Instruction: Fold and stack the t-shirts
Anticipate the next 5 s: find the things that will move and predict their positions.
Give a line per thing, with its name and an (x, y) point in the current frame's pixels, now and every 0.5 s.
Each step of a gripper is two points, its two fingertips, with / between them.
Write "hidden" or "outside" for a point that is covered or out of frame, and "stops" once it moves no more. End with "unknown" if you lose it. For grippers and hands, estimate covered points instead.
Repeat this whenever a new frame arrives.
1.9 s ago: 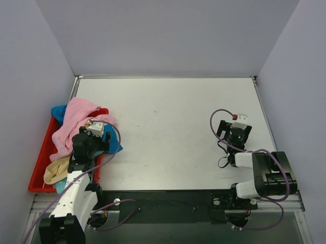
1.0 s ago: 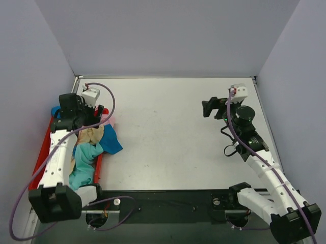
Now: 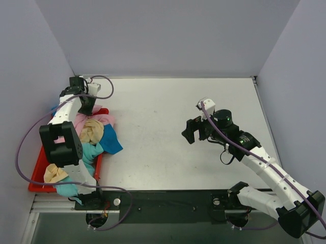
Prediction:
pink t-shirt: (76, 124) (79, 115) (111, 122) (145, 121) (157, 115) (156, 114) (165, 125) (169, 121) (178, 133) (173, 132) (170, 128)
robot's left gripper: (90, 115)/(90, 115) (76, 90)/(76, 90) (91, 68)/(91, 68) (159, 89)/(159, 89) (141, 93)/(151, 97) (121, 100)/(132, 108) (139, 127)/(145, 140) (139, 125)/(139, 125) (118, 115)/(118, 115) (126, 116)/(130, 122) (138, 112)/(145, 124)
robot's right gripper: (182, 133)/(197, 124) (178, 136)/(192, 125) (161, 133)/(173, 117) (193, 119)/(212, 114) (182, 137)/(196, 130) (176, 138)/(177, 138) (174, 115)/(175, 114) (189, 107)/(190, 107) (231, 113)/(232, 112) (208, 109)/(210, 109) (205, 115)/(207, 115)

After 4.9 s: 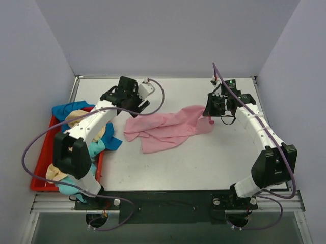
pink t-shirt: (170, 128) (172, 126) (175, 126) (172, 128) (172, 133) (181, 146) (181, 134) (181, 134) (179, 133) (179, 131) (184, 133)
robot's left gripper: (130, 101)/(139, 112) (147, 139)/(149, 153) (143, 139)/(143, 139) (102, 91)/(102, 91) (89, 103)/(89, 103) (125, 99)/(130, 103) (135, 109)/(140, 117) (133, 147)/(134, 159) (134, 146)/(134, 146) (122, 137)/(122, 137) (108, 101)/(108, 101)
robot's right gripper: (203, 115)/(205, 115) (204, 117)/(206, 117) (208, 112)/(210, 112) (244, 97)/(245, 97) (254, 112)/(256, 112) (217, 106)/(219, 107) (224, 122)/(237, 128) (221, 157)/(233, 165) (220, 168)/(223, 170) (224, 142)/(225, 143) (261, 118)/(262, 119)

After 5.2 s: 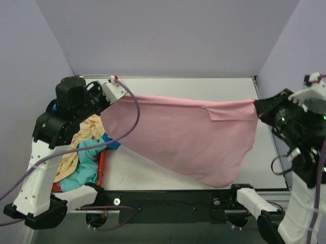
pink t-shirt: (186, 136) (184, 108) (196, 81) (189, 117) (183, 106) (186, 58) (183, 107) (177, 130) stops
robot's left gripper: (110, 93)/(110, 93) (116, 56)/(116, 56) (112, 71)/(112, 71) (109, 95)/(109, 95) (124, 64)/(124, 64) (120, 37)/(120, 37) (133, 121)/(133, 121) (127, 152)/(127, 160) (127, 162)/(126, 168) (121, 161)/(121, 169) (121, 163)/(121, 163)
robot's right gripper: (255, 100)/(257, 101) (249, 51)/(251, 52) (269, 68)/(271, 69) (264, 90)/(266, 90) (245, 48)/(247, 49) (252, 35)/(254, 36) (231, 128)/(232, 129) (222, 159)/(224, 160) stops

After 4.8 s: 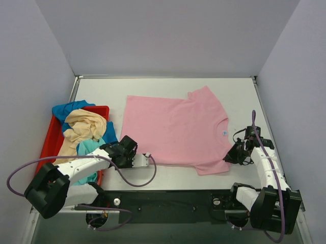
pink t-shirt: (177, 132) (178, 130) (177, 127) (177, 124) (177, 123) (177, 123) (177, 123) (178, 125) (177, 139) (178, 144) (178, 145)
robot's left gripper: (122, 163)/(122, 163) (121, 156)/(121, 156) (123, 139)/(123, 139) (123, 133)/(123, 133) (121, 130)/(124, 134) (128, 124)/(132, 131) (130, 138)/(132, 148) (132, 146)/(132, 146) (132, 165)/(132, 165) (127, 166)/(125, 176) (124, 117)/(129, 127)
robot's right gripper: (224, 159)/(225, 160) (225, 155)/(226, 156) (222, 134)/(223, 135) (220, 130)/(221, 131) (218, 128)/(222, 131) (233, 131)/(240, 137) (228, 145)/(234, 149) (233, 147)/(234, 148) (236, 154)/(237, 155) (236, 154)/(241, 162) (230, 106)/(245, 115)

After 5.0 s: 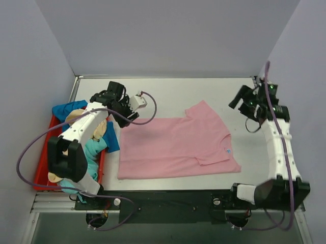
pink t-shirt: (178, 145) (178, 145) (178, 145) (177, 146) (177, 153) (177, 158) (177, 158) (177, 158) (178, 156) (178, 147) (179, 141)
robot's left gripper: (124, 116)/(129, 126) (120, 110)/(128, 117) (122, 113)/(128, 120) (125, 122)/(125, 122) (123, 133)/(123, 133) (121, 149)/(121, 149) (121, 151)/(122, 152) (121, 153)/(122, 156) (124, 150)/(124, 150) (126, 150)/(127, 154) (124, 143)/(126, 146)
robot's right gripper: (230, 105)/(245, 114) (207, 104)/(219, 105) (205, 109)/(207, 109) (206, 112)/(207, 112) (217, 127)/(219, 127) (221, 150)/(223, 150) (220, 149)/(222, 150) (214, 138)/(219, 138) (222, 144)/(224, 144) (212, 113)/(213, 113) (223, 113)/(225, 114)

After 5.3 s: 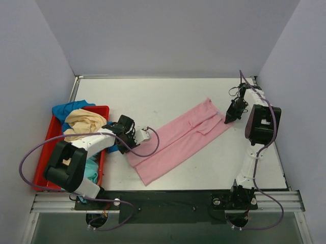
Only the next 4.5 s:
pink t-shirt: (179, 141) (183, 142) (183, 142) (182, 141) (182, 139) (182, 139) (182, 138) (181, 134) (182, 121) (182, 115)
robot's left gripper: (127, 149)/(128, 152) (139, 166)/(139, 174) (141, 163)/(141, 171) (145, 164)/(145, 173) (158, 175)/(155, 184) (160, 180)/(156, 188) (162, 181)/(162, 181) (161, 172)/(161, 172) (165, 137)/(165, 137) (163, 126)/(163, 126)
robot's right gripper: (224, 123)/(225, 123) (196, 100)/(198, 101) (213, 94)/(217, 97) (193, 95)/(194, 96) (204, 102)/(213, 109) (206, 170)/(218, 173) (201, 183)/(209, 185) (199, 173)/(200, 173) (200, 140)/(202, 141) (198, 128)/(200, 129)

